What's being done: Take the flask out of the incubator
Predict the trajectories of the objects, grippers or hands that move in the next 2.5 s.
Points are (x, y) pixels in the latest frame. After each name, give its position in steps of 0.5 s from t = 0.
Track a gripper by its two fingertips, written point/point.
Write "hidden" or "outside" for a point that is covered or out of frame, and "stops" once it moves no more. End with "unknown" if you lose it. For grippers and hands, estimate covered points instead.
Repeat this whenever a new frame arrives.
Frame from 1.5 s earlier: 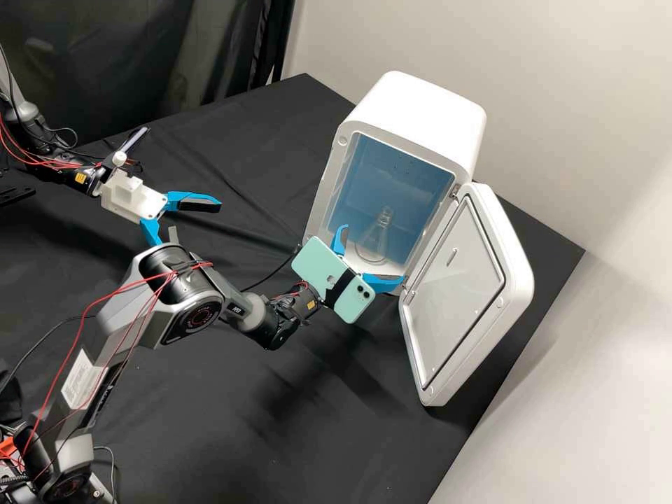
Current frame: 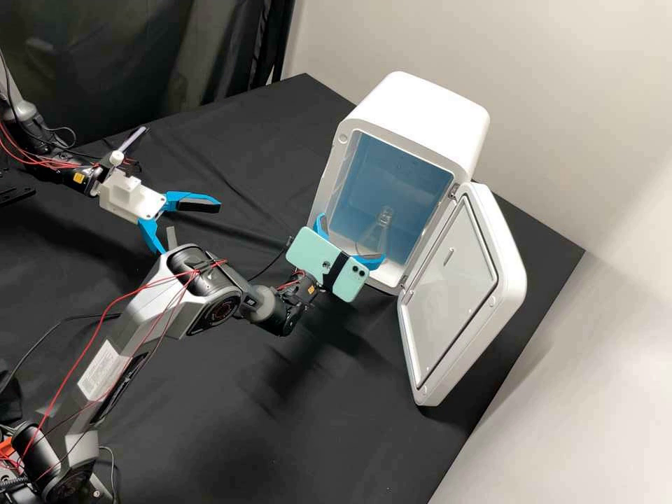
right gripper: (323, 215)/(384, 257) (334, 225)/(393, 270) (338, 230)/(398, 276) (342, 229)/(401, 274) (346, 225)/(404, 268) (351, 222)/(407, 262)

